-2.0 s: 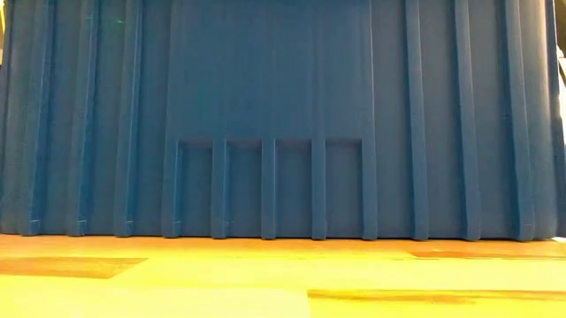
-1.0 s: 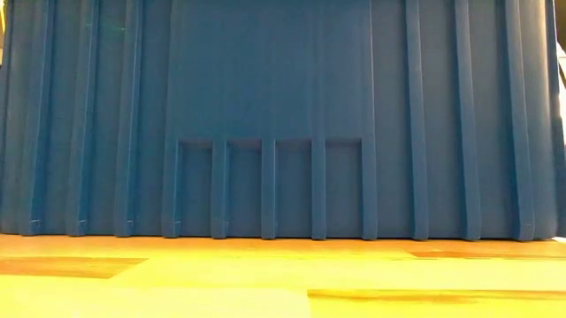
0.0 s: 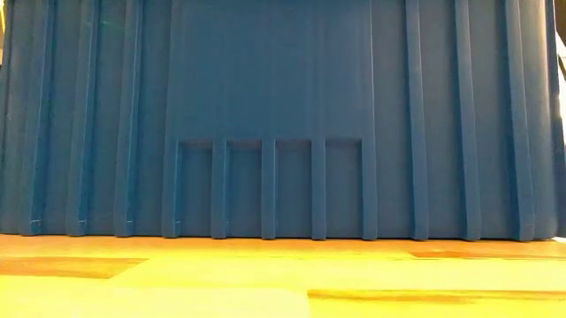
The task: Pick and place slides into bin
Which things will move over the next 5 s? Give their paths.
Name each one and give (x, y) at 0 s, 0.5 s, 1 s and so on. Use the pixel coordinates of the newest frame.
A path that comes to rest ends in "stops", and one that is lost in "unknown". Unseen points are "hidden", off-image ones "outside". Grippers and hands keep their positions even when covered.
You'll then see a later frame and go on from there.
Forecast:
blue plastic bin: (278, 115) (278, 115) (275, 115) (252, 115) (228, 115) (219, 115) (214, 115) stops

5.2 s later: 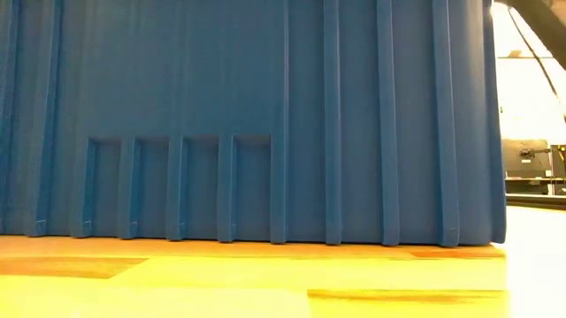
blue plastic bin: (214, 115) (214, 115) (214, 115) (248, 115) (276, 115) (282, 115) stops

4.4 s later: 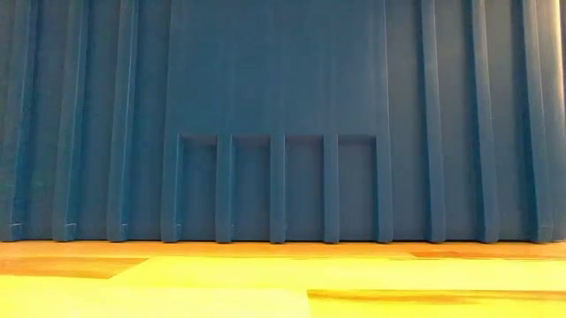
blue plastic bin: (283, 115) (283, 115) (283, 115) (298, 115) (308, 115) stops

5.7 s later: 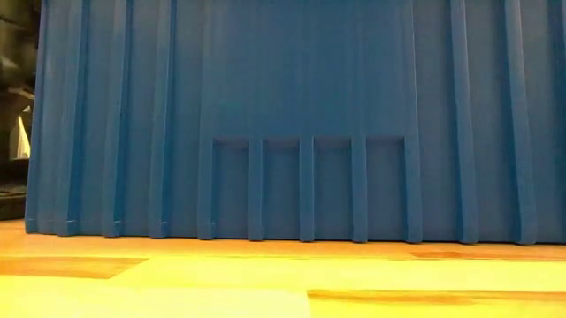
black slide sandal: (13, 190) (13, 191) (13, 173) hidden hidden (5, 201) stops

